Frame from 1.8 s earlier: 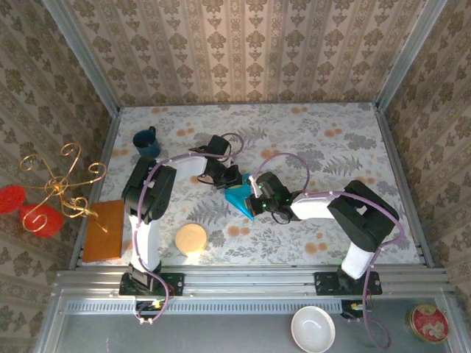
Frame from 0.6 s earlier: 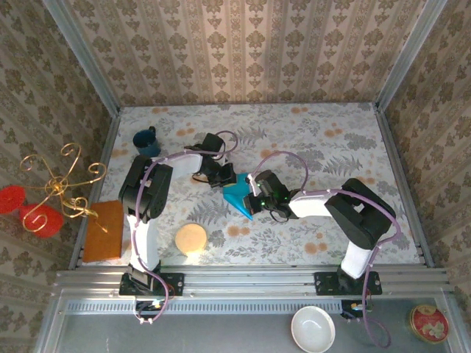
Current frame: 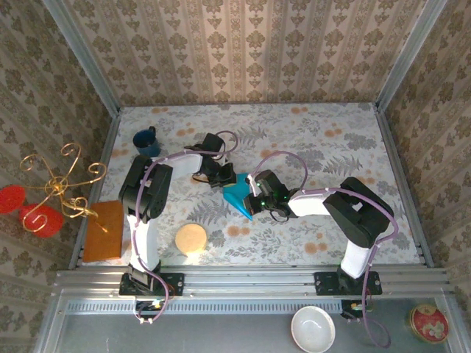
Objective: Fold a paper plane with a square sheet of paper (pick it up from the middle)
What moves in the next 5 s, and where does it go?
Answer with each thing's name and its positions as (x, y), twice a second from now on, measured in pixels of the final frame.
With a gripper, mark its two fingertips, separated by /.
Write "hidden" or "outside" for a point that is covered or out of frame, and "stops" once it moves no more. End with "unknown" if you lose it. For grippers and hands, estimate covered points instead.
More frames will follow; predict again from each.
robot's left gripper: (234, 184)/(235, 183) (234, 184)/(236, 183) (229, 180)/(233, 178) (234, 195)/(236, 194) (238, 195)/(239, 195) (235, 200)/(237, 199) (233, 202)/(235, 202) stops
robot's right gripper: (247, 200)/(247, 200) (247, 200)/(247, 200) (247, 200)/(247, 200) (247, 200)/(247, 200) (247, 200)/(247, 200) (246, 200)/(247, 199) (246, 200)/(247, 199) (246, 200)/(247, 199) (246, 200)/(247, 199) (246, 200)/(247, 199) (246, 192)/(254, 192)

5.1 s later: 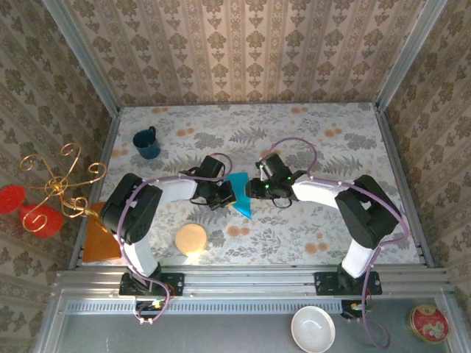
robot's right gripper: (249, 191)/(257, 191) (243, 201)/(246, 201) (238, 208)/(239, 208) (240, 210)/(241, 210) (241, 211)/(242, 211) (241, 210)/(242, 210) (242, 211)/(243, 211) (239, 207)/(240, 207) (241, 209)/(242, 209) (252, 221)/(253, 221) (244, 208)/(245, 208)

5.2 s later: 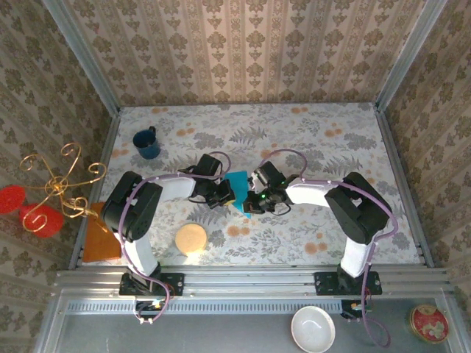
robot's left gripper: (233, 200)/(233, 200) (232, 196)/(234, 195) (240, 199)/(241, 199) (240, 204)/(241, 204) (237, 205)/(238, 205) (224, 195)/(225, 195) (214, 187)/(215, 187) (234, 191)/(235, 191) (225, 192)/(226, 191) (218, 185)/(222, 184) (218, 198)/(227, 193)
robot's right gripper: (245, 210)/(246, 210) (248, 211)/(248, 211) (247, 211)/(248, 211) (247, 211)/(248, 211) (247, 212)/(248, 212) (248, 212)/(248, 212) (248, 210)/(248, 210) (249, 210)/(250, 210) (251, 209)/(251, 209) (242, 197)/(246, 198) (241, 197)/(245, 198)

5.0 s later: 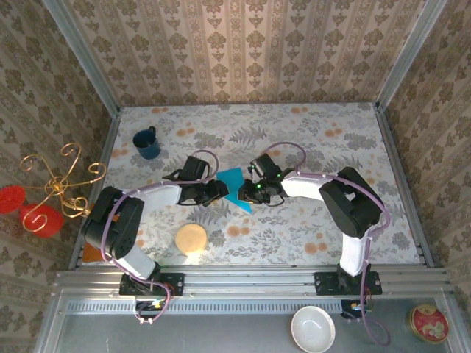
robot's left gripper: (218, 198)/(227, 193) (220, 198)/(227, 193) (223, 195)/(226, 192) (225, 189)/(228, 186) (224, 187)/(227, 184) (226, 185)/(226, 185) (227, 181)/(227, 181) (230, 183)/(230, 183) (229, 183)/(229, 183) (228, 185)/(229, 184) (210, 181)/(217, 175)
robot's right gripper: (241, 197)/(245, 198) (243, 196)/(247, 197) (243, 196)/(247, 197) (243, 196)/(247, 197) (243, 196)/(247, 197) (243, 194)/(249, 195) (242, 193)/(252, 190) (238, 201)/(247, 197) (240, 197)/(247, 194) (243, 197)/(246, 195) (244, 202)/(245, 202)

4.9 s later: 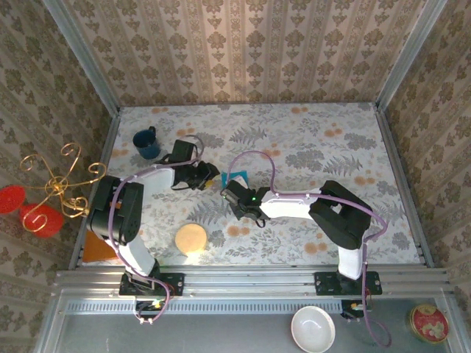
robot's left gripper: (213, 181)/(219, 175) (209, 180)/(216, 174) (227, 188)/(235, 182) (232, 191)/(240, 187) (231, 193)/(240, 189) (230, 194)/(240, 189) (230, 194)/(241, 189) (230, 194)/(241, 189) (230, 194)/(241, 189) (224, 196)/(235, 190) (218, 193)/(229, 187)
robot's right gripper: (244, 201)/(245, 200) (243, 200)/(243, 200) (244, 200)/(244, 200) (244, 199)/(245, 199) (243, 198)/(246, 199) (253, 199)/(260, 200) (244, 200)/(251, 200) (243, 201)/(248, 201) (242, 199)/(246, 199) stops

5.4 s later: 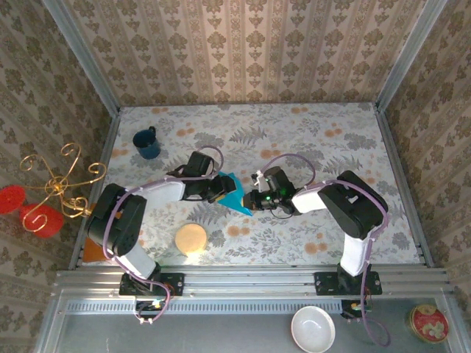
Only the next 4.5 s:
robot's left gripper: (225, 195)/(234, 189) (234, 189)/(237, 187) stops
robot's right gripper: (242, 202)/(243, 202) (242, 202)/(242, 202) (242, 202)/(243, 203) (243, 203)/(247, 203) (247, 206)/(251, 207) (249, 208)/(251, 209) (248, 208)/(251, 209) (250, 203)/(255, 205) (241, 203)/(244, 203) (244, 208)/(246, 208)

